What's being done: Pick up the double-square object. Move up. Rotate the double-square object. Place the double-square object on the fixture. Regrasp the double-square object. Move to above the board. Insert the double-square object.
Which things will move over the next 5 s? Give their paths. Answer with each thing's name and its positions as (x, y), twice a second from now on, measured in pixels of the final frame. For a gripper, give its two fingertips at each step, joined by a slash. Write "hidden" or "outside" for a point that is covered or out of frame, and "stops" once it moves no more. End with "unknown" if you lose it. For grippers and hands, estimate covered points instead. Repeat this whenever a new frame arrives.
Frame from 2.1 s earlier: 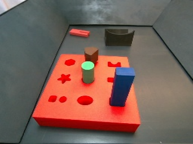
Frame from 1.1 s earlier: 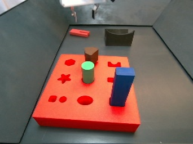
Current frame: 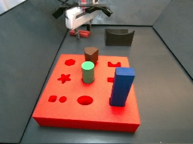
red slotted double-square block: (80, 33) (81, 33) (80, 33) (80, 31) (80, 25) (82, 17) (83, 16) (84, 16) (86, 15) (87, 15) (88, 16)
gripper: (89, 32)/(79, 38) (86, 33)/(82, 36) (85, 34)/(81, 37) (85, 32)/(81, 35) (85, 25)/(81, 27) (89, 17)/(84, 20) (89, 17)/(83, 19) (90, 17)/(83, 18) (90, 18)/(82, 18) stops

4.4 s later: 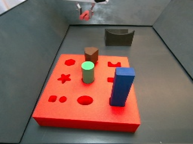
red slotted double-square block: (86, 15) (88, 16) (89, 16) (90, 17) (90, 17) (90, 18) (90, 18) (89, 19) (87, 19) (85, 22) (85, 30)
gripper: (90, 18)/(83, 17) (89, 19)/(83, 17) (89, 19)/(84, 17) (87, 19)/(85, 16) (86, 19)/(87, 16) (85, 19)/(88, 17) (84, 19)/(89, 17) (83, 19)/(90, 17) (82, 18)/(90, 18) (82, 19)/(90, 19) (82, 28)/(90, 28)

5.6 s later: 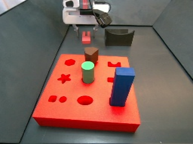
gripper: (80, 36)/(93, 36) (79, 30)/(95, 30) (78, 20)/(95, 20) (77, 20)/(94, 18) (79, 21)/(93, 17) (81, 22)/(91, 16) (84, 23)/(88, 16) (87, 23)/(85, 16) (90, 23)/(82, 16) (92, 22)/(80, 17) (94, 21)/(78, 18)

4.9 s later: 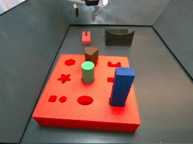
red slotted double-square block: (86, 38) (86, 38) (86, 38) (86, 38) (86, 37) (85, 33) (85, 25) (85, 16) (84, 3) (86, 7) (95, 10)
gripper: (93, 21)/(79, 18) (94, 20)/(78, 19) (94, 22)/(77, 22) (94, 31)/(78, 30) (94, 37)/(79, 36) (90, 33)/(83, 32) (90, 25)/(83, 25) (90, 16)/(83, 15) (90, 3)/(81, 3) (93, 8)/(84, 8) (102, 12)/(93, 12)

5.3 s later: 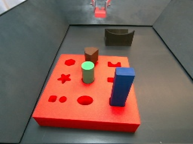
red slotted double-square block: (100, 12) (109, 4) (114, 0) (119, 0) (120, 11) (120, 23) (119, 32) (119, 34) stops
gripper: (105, 13)/(97, 12) (113, 6)/(105, 6) (119, 2)/(110, 2) (124, 2)/(115, 2) (123, 15)/(115, 14) (122, 29)/(114, 28) (122, 36)/(115, 36) (129, 30)/(111, 30) (131, 18)/(113, 17) (134, 11)/(114, 9) (139, 1)/outside

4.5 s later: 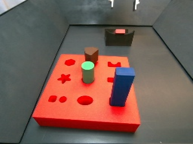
red slotted double-square block: (119, 34) (119, 34) (119, 34) (119, 34) (119, 34) (119, 34) (119, 34) (119, 34) (119, 34) (119, 32) (119, 23)
gripper: (134, 11)/(114, 9) (139, 1)/outside (138, 2)/outside (137, 1)/outside outside outside outside (130, 14)/(110, 13) (128, 25)/(110, 25) (124, 32)/(114, 32) (123, 23)/(115, 23)

